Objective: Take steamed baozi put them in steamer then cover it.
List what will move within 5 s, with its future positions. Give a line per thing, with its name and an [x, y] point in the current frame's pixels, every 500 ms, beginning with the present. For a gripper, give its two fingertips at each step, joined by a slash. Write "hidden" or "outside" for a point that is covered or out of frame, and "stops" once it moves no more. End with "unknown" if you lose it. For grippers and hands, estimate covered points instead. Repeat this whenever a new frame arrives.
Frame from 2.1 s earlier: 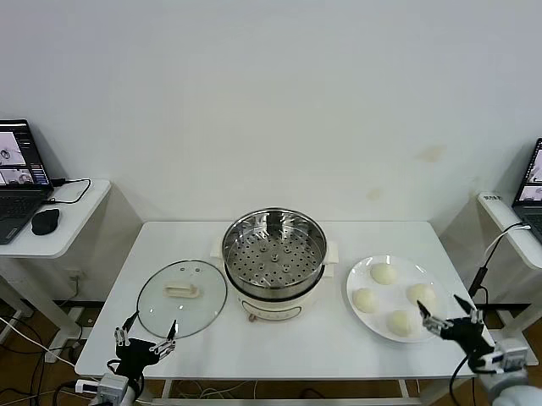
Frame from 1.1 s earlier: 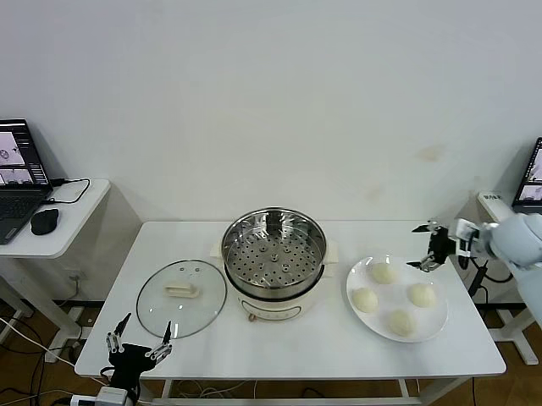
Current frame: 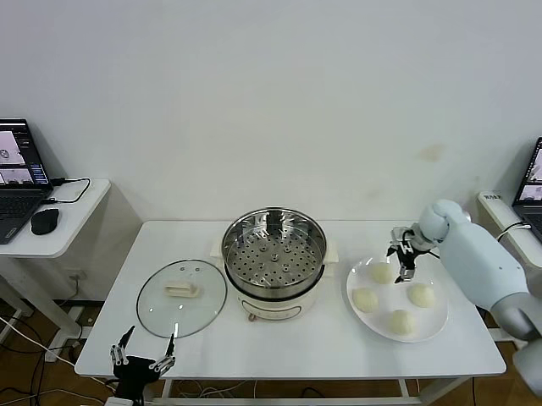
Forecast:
white baozi: [384, 273] [382, 272] [382, 271] [384, 255] [342, 200] [302, 195] [285, 212] [276, 223] [275, 230] stops
robot's left gripper: [134, 326]/[173, 333] [136, 328]/[174, 336] [137, 329]/[175, 337] [138, 325]/[176, 333] [135, 323]/[173, 330] [132, 331]/[171, 338] [132, 336]/[170, 342] [132, 337]/[170, 343] [135, 337]/[173, 344] [137, 338]/[174, 345] [142, 335]/[180, 342]
robot's right gripper: [388, 257]/[395, 283] [384, 259]/[390, 284] [386, 264]/[390, 279] [382, 240]/[386, 255] [334, 189]/[340, 205] [292, 192]/[307, 204] [273, 210]/[291, 216] [267, 221]/[284, 226] [268, 229]/[285, 235] [268, 223]/[293, 235] [277, 196]/[298, 218]

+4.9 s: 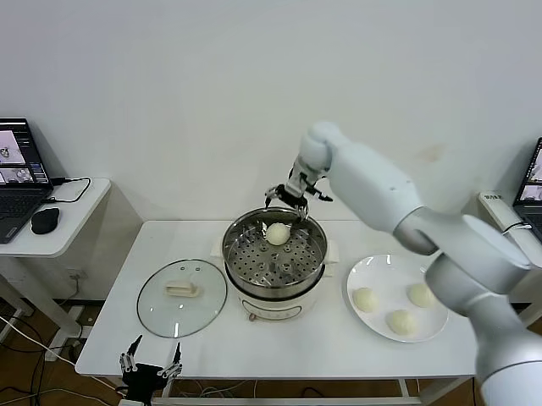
white baozi: [365, 299] [365, 299] [365, 299] [365, 299] [365, 299] [364, 299] [364, 299] [349, 275] [329, 246] [310, 217] [274, 219]
robot's left gripper: [142, 335]/[179, 342] [147, 334]/[184, 343] [150, 336]/[187, 345] [149, 340]/[186, 349] [151, 343]/[187, 352] [152, 346]/[188, 355] [152, 346]/[188, 355] [153, 344]/[189, 352] [150, 335]/[187, 344] [148, 326]/[186, 335] [150, 325]/[188, 333]
robot's right gripper: [271, 203]/[295, 222] [322, 194]/[333, 223] [374, 236]/[381, 266] [376, 271]/[381, 300] [369, 284]/[374, 313] [365, 286]/[370, 313] [365, 289]/[369, 313] [370, 285]/[373, 303] [356, 236]/[359, 254] [314, 206]/[317, 225] [277, 215]/[279, 233]

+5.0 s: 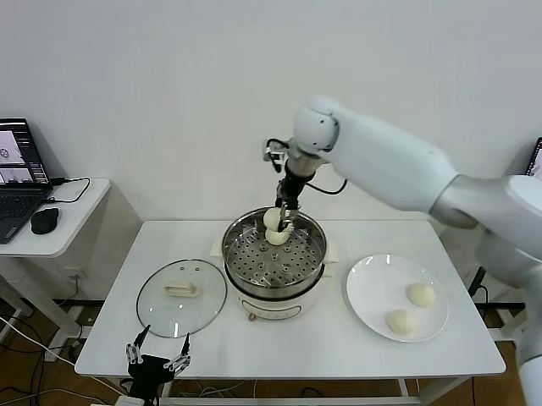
white baozi: [274, 219] [256, 238] [253, 252] stops
robot's left gripper: [150, 325]/[188, 333] [151, 321]/[189, 328] [153, 321]/[190, 328] [153, 321]/[191, 329] [154, 320]/[192, 328] [158, 324]/[195, 332] [161, 329]/[198, 337] [162, 332]/[199, 342] stops
robot's right gripper: [277, 215]/[279, 233] [259, 234]/[260, 251] [256, 246]/[257, 263] [256, 241]/[257, 266] [278, 221]/[280, 247] [339, 226]/[346, 256] [389, 266]/[398, 297] [406, 294]/[414, 325] [410, 305]/[417, 335] [400, 308]/[407, 337] [400, 310]/[405, 335]

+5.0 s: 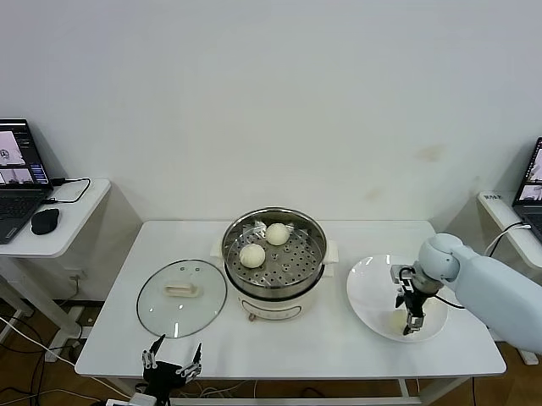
white baozi: [401, 321] [403, 316] [381, 268] [324, 212] [302, 229] [283, 246] [277, 261] [272, 274] stops
robot's left gripper: [165, 335]/[200, 343] [165, 332]/[201, 341] [159, 324]/[196, 332] [145, 319]/[184, 325] [144, 320]/[183, 325] [144, 322]/[183, 327] [145, 321]/[184, 326] [147, 321]/[186, 326] [149, 322]/[188, 327] [155, 318]/[193, 325] [160, 318]/[199, 327]
robot's right gripper: [400, 310]/[405, 335] [403, 309]/[407, 328] [380, 259]/[384, 278] [319, 205]/[328, 224] [289, 218]/[308, 231] [274, 246]/[296, 252] [267, 265]/[289, 265] [262, 277]/[284, 276] [258, 278]/[288, 277] [267, 232]/[299, 244] [350, 203]/[367, 233]

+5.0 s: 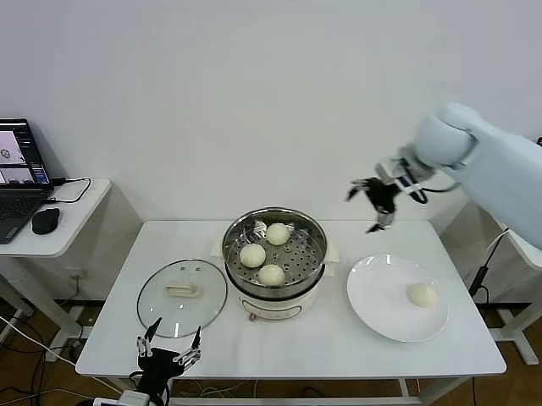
white baozi: [422, 294] [422, 294] [422, 294] [422, 294] [422, 293] [422, 287] [423, 282] [381, 265] [340, 248] [306, 236] [303, 243]
robot's left gripper: [160, 318]/[199, 327] [166, 324]/[204, 333] [167, 331]/[203, 340] [167, 336]/[202, 345] [168, 338]/[203, 347] [169, 339]/[204, 348] [170, 335]/[205, 344] [162, 329]/[198, 337] [158, 322]/[195, 330] [156, 317]/[194, 322] [157, 316]/[194, 321]
robot's right gripper: [350, 203]/[367, 233] [412, 242]/[419, 273] [421, 267]/[426, 295] [419, 278]/[424, 305] [420, 283]/[425, 309] [420, 283]/[425, 306] [423, 275]/[426, 295] [380, 235]/[384, 256] [337, 218]/[340, 239] [305, 228]/[308, 247] [301, 238]/[304, 257]

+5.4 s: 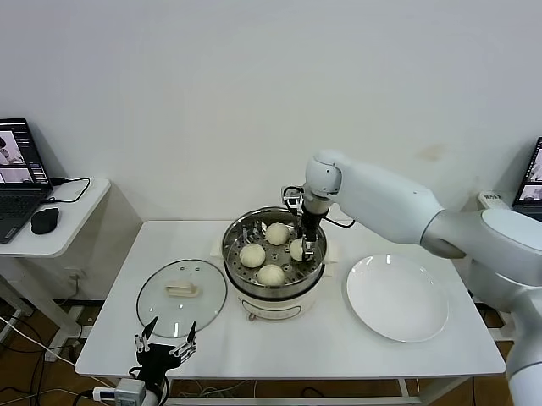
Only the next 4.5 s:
robot's left gripper: [158, 316]/[194, 321] [157, 316]/[194, 321] [158, 308]/[195, 314] [147, 299]/[184, 304] [143, 289]/[180, 296] [139, 274]/[170, 291] [168, 272]/[178, 292] [176, 276]/[182, 296] [174, 269]/[179, 290] [171, 265]/[176, 285]
robot's right gripper: [302, 240]/[305, 261] [300, 224]/[301, 250] [303, 159]/[294, 189] [374, 148]/[346, 169] [425, 226]/[392, 229] [437, 273]/[404, 271] [440, 290]/[406, 287] [440, 296]/[406, 293] [443, 299]/[408, 296] [442, 300]/[408, 297]

